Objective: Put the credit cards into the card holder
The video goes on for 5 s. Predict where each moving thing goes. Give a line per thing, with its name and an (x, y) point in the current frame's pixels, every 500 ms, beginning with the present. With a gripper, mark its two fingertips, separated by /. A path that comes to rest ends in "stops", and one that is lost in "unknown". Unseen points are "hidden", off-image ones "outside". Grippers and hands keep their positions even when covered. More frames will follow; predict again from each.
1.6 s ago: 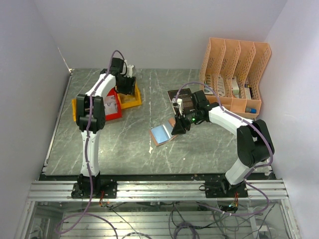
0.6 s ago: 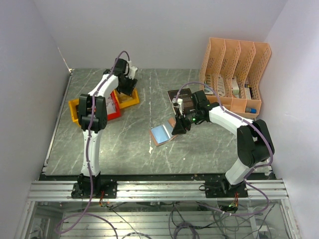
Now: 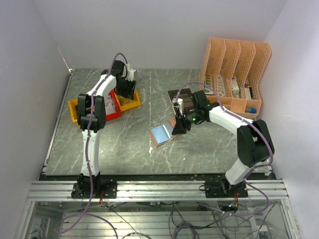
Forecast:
gold credit card: (126, 99) (127, 100) (127, 101) (129, 102) (130, 102) (132, 101) (134, 100) (135, 100) (134, 99) (133, 96) (139, 101)
yellow bin with gold cards: (128, 98) (128, 99) (129, 100) (130, 100) (130, 99) (133, 99) stops
robot's left gripper: (128, 98)/(134, 100) (132, 99)/(135, 99) (132, 103)/(135, 103) (134, 102)/(134, 102) (134, 101)/(134, 101) (137, 99)/(137, 99) (138, 98)/(138, 98) (142, 100)/(143, 100) (143, 101)/(143, 101) (136, 89)/(136, 89) (141, 101)/(141, 101)
robot's right gripper: (172, 134)/(173, 131) (172, 133)/(173, 130) (173, 133)/(174, 130) (173, 133)/(174, 130) (173, 133)/(174, 130) (174, 132)/(175, 129) (174, 132)/(175, 129) (174, 132)/(175, 129) (174, 132)/(175, 129) (174, 132)/(175, 129) (176, 128)/(177, 123)

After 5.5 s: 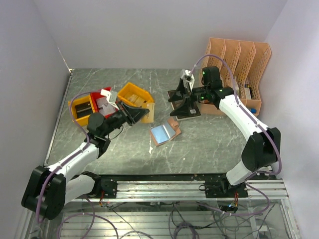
gold credit card: (148, 113) (154, 117) (160, 120) (163, 120) (165, 120) (165, 119) (165, 120) (165, 121) (166, 124) (168, 129) (170, 128)
robot's left gripper: (148, 109)/(148, 109) (154, 113)/(154, 113) (160, 117)/(160, 117) (164, 117)/(164, 117) (166, 117)/(166, 117) (165, 116)/(165, 116) (166, 117)/(166, 117) (164, 116)/(166, 119) (152, 134)/(154, 134) (157, 138)/(158, 137) (158, 141)/(158, 141)
robot's right gripper: (170, 114)/(168, 101) (170, 115)/(167, 105) (172, 116)/(169, 109) (171, 114)/(169, 110) (168, 113)/(167, 110) (174, 113)/(172, 108) (169, 116)/(167, 113) (167, 115)/(167, 114) (166, 120)/(167, 120) (168, 124)/(168, 124) (171, 123)/(171, 123)

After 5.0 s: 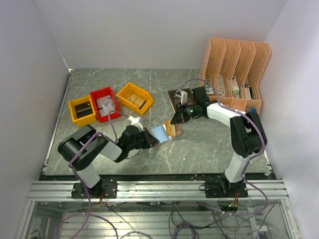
gold credit card: (170, 128) (170, 130) (170, 130) (171, 130) (170, 131) (169, 131) (168, 132) (167, 132) (166, 133) (164, 133) (163, 134)
robot's right gripper: (171, 123)/(171, 123) (171, 125)/(172, 125) (171, 125)/(172, 125) (172, 125)/(172, 125) (170, 126)/(171, 126) (169, 126)/(169, 126) (168, 127)/(168, 127) (167, 127)/(168, 127) (165, 128)/(166, 128) (164, 129)/(164, 128) (162, 129)/(163, 129)

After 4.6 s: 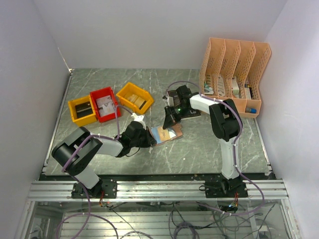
robot's left gripper: (155, 141)/(155, 141) (155, 141)/(155, 141) (156, 135)/(156, 135) (167, 128)/(168, 128) (171, 131)/(171, 131) (171, 131)/(172, 131) (170, 131)/(170, 131) (171, 132)/(172, 132) (167, 131)/(168, 131) (164, 131)/(165, 131) (163, 131)/(164, 131)

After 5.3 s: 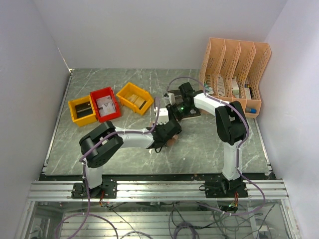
robot's left gripper: (164, 131)/(164, 131) (155, 127)/(157, 127) (146, 127)/(149, 127) (146, 131)/(148, 131) (147, 132)/(149, 132) (147, 135)/(149, 135) (147, 138)/(148, 138) (146, 138)/(146, 138) (148, 138)/(148, 138) (150, 139)/(150, 139) (148, 136)/(148, 136)
robot's right gripper: (165, 126)/(166, 126) (167, 129)/(168, 128) (165, 133)/(166, 132) (163, 138)/(164, 137) (162, 137)/(163, 136) (161, 134)/(162, 133) (164, 129)/(165, 128) (163, 131)/(163, 130) (163, 132)/(163, 131) (162, 131)/(162, 131) (161, 128)/(162, 128)

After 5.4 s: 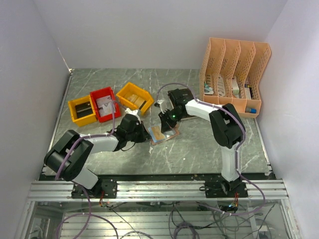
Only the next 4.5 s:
robot's left gripper: (151, 137)/(151, 137) (151, 137)/(151, 137) (151, 136)/(151, 136) (151, 137)/(151, 137) (151, 136)/(151, 136) (153, 132)/(153, 132) (152, 134)/(154, 133) (152, 135)/(154, 134) (153, 134)/(155, 133) (155, 132)/(157, 131)

